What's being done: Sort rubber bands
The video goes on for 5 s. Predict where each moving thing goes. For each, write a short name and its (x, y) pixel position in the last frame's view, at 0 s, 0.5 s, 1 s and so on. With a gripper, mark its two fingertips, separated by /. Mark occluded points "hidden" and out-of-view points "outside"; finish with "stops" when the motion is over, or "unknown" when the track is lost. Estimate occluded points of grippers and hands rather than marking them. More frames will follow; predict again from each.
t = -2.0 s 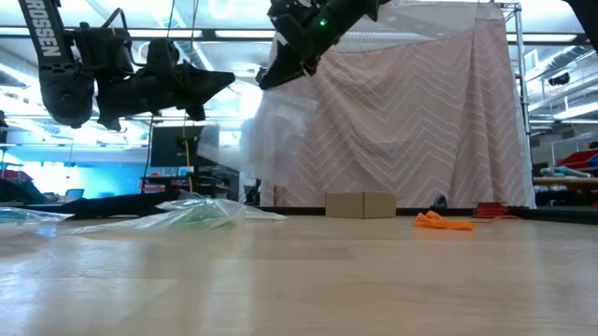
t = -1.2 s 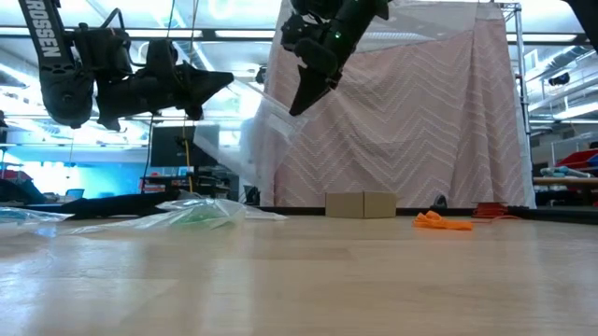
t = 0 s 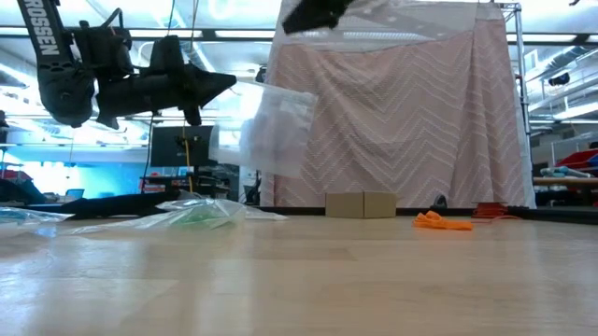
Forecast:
clear zip bag: (264, 128) (271, 119) (273, 117) (274, 117) (275, 116) (274, 120) stops
robot's left gripper: (236, 79)/(236, 79) (241, 66)/(241, 66) stops
robot's right gripper: (284, 29)/(286, 33) (272, 48)/(272, 51) (274, 70)/(276, 71) (271, 67)/(272, 69) (267, 79)/(268, 81) (274, 78)/(275, 79) (272, 59)/(273, 60) (271, 72)/(273, 72) (271, 69)/(273, 69) (269, 67)/(271, 68) (268, 75)/(270, 77)

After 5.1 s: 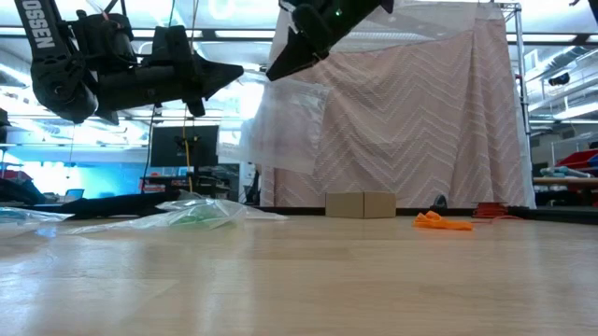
clear zip bag: (274, 121) (274, 121) (266, 120) (263, 122) (257, 121) (254, 112) (245, 95) (245, 88) (239, 115) (234, 123) (242, 109)
robot's left gripper: (243, 69)/(243, 69) (243, 69)/(243, 69) (243, 69)/(243, 69) (243, 69)/(243, 69) (242, 63)/(242, 63) (242, 59)/(242, 59) (244, 66)/(244, 66) (246, 73)/(246, 73) (245, 72)/(245, 72) (245, 71)/(245, 71) (255, 51)/(255, 51)
robot's right gripper: (269, 76)/(270, 77) (269, 67)/(270, 69) (267, 77)/(268, 79) (269, 80)/(271, 81) (271, 82)/(273, 83) (267, 80)/(269, 82) (269, 89)/(269, 91) (266, 82)/(265, 84) (261, 84)/(261, 85) (270, 96)/(270, 96) (268, 90)/(269, 90)

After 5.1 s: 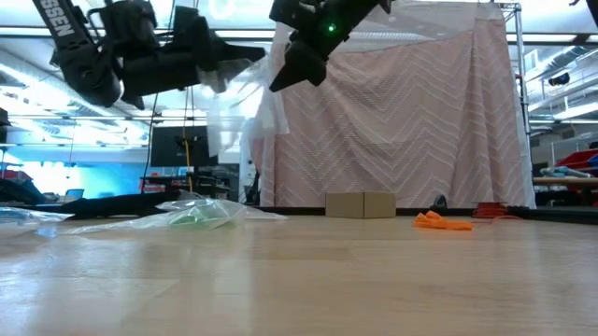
clear zip bag: (245, 105) (254, 112) (264, 119) (274, 126) (278, 153) (268, 137) (266, 129) (267, 124) (267, 119) (267, 113) (260, 116)
robot's left gripper: (264, 51)/(264, 50) (271, 53)/(271, 53) (273, 62)/(273, 62) (272, 84)/(272, 84) (270, 97)/(270, 97) (273, 76)/(273, 76) (237, 77)/(237, 77) (234, 66)/(234, 66) (240, 61)/(240, 61) (241, 55)/(241, 55) (242, 56)/(242, 56)
robot's right gripper: (272, 88)/(272, 88) (293, 79)/(293, 79) (286, 66)/(286, 66) (294, 87)/(295, 78) (287, 103)/(288, 93) (283, 106)/(285, 99) (290, 87)/(288, 83) (256, 45)/(259, 43) (250, 47)/(254, 47) (250, 61)/(255, 57) (254, 64)/(259, 60)

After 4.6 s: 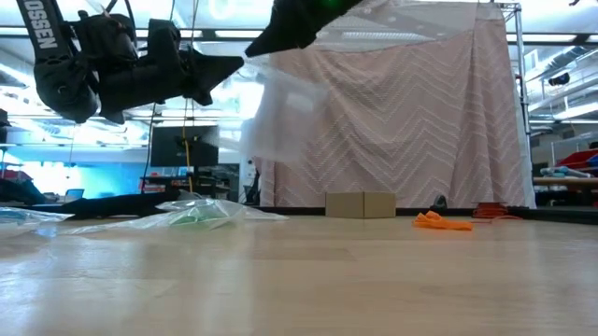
clear zip bag: (267, 112) (259, 117) (259, 119) (265, 119) (271, 119) (274, 119) (273, 120) (273, 120) (268, 122) (259, 123) (256, 122)
robot's right gripper: (248, 54)/(252, 50) (255, 65)/(259, 61) (260, 74)/(264, 69) (260, 73)/(264, 68) (275, 90)/(277, 84) (262, 65)/(264, 57) (259, 67)/(262, 62) (257, 64)/(261, 59) (260, 70)/(264, 66) (258, 70)/(261, 68) (252, 62)/(256, 65)

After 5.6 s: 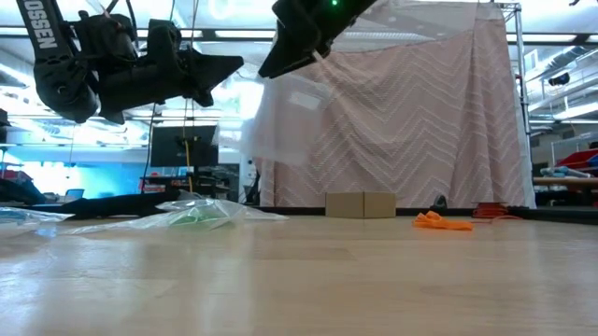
clear zip bag: (274, 114) (273, 125) (273, 121) (273, 121) (254, 126) (254, 124) (254, 123) (255, 119) (256, 114) (269, 101) (284, 85)
robot's left gripper: (242, 59)/(242, 59) (244, 67)/(244, 67) (244, 64)/(244, 64) (244, 64)/(244, 64) (243, 63)/(243, 63) (243, 61)/(243, 61) (242, 59)/(242, 59) (242, 59)/(242, 59) (243, 57)/(243, 57) (241, 52)/(241, 51) (248, 31)/(248, 31)
robot's right gripper: (262, 74)/(269, 74) (259, 59)/(264, 56) (263, 66)/(269, 62) (259, 66)/(266, 65) (255, 72)/(261, 71) (258, 77)/(266, 75) (259, 78)/(267, 77) (249, 71)/(256, 74) (291, 109)/(298, 104) (325, 61)/(328, 65) (355, 40)/(356, 50)

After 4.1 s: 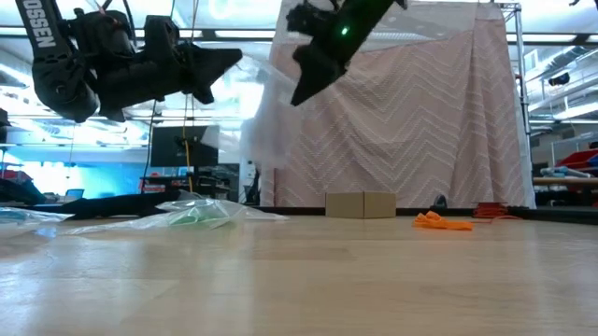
clear zip bag: (256, 113) (272, 98) (288, 82) (297, 75) (298, 80) (299, 86) (298, 87) (296, 88) (305, 94) (318, 90) (327, 91)
robot's left gripper: (241, 53)/(241, 53) (241, 50)/(241, 50) (249, 28)/(249, 28) (255, 19)/(255, 19) (258, 26)/(258, 26) (259, 30)/(259, 30) (259, 30)/(259, 30) (259, 30)/(259, 30) (270, 36)/(270, 36) (295, 34)/(295, 34) (315, 61)/(315, 61)
robot's right gripper: (293, 104)/(299, 100) (332, 48)/(335, 55) (354, 38)/(355, 48) (348, 36)/(349, 46) (351, 62)/(351, 75) (357, 50)/(356, 63) (350, 48)/(351, 58) (347, 59)/(348, 60) (346, 51)/(346, 51) (347, 47)/(347, 47) (352, 31)/(352, 31)

